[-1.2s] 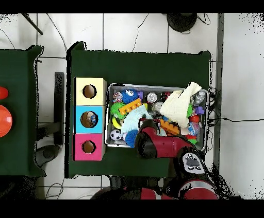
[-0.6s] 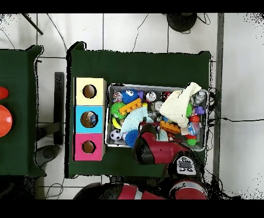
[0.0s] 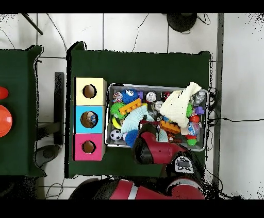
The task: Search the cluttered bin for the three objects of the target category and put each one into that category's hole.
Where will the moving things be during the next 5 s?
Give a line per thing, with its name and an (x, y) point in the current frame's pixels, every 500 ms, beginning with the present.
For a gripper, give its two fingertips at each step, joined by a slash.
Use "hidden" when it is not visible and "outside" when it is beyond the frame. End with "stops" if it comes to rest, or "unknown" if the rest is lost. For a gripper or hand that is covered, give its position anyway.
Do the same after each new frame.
light blue cloth: (141, 123) (141, 123) (141, 123) (141, 122) (140, 122) (139, 122) (140, 124) (141, 124) (140, 125) (139, 127) (140, 128)
robot gripper: (145, 118)/(156, 120) (144, 115)/(155, 117) (145, 114)/(156, 117) (145, 114)/(156, 117) (145, 113)/(156, 117) (147, 116)/(156, 120) (149, 118)/(159, 122) (150, 118)/(160, 121) (147, 120)/(156, 123) (140, 122)/(150, 125) (136, 123)/(147, 127)

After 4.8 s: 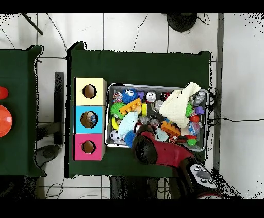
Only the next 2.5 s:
crushed plastic bottle: (143, 122) (141, 121) (142, 114) (151, 114) stops
robot gripper: (137, 123)/(148, 126) (133, 124)/(145, 128) (130, 123)/(146, 128) (126, 125)/(144, 129) (120, 119)/(140, 123) (117, 112)/(137, 115)

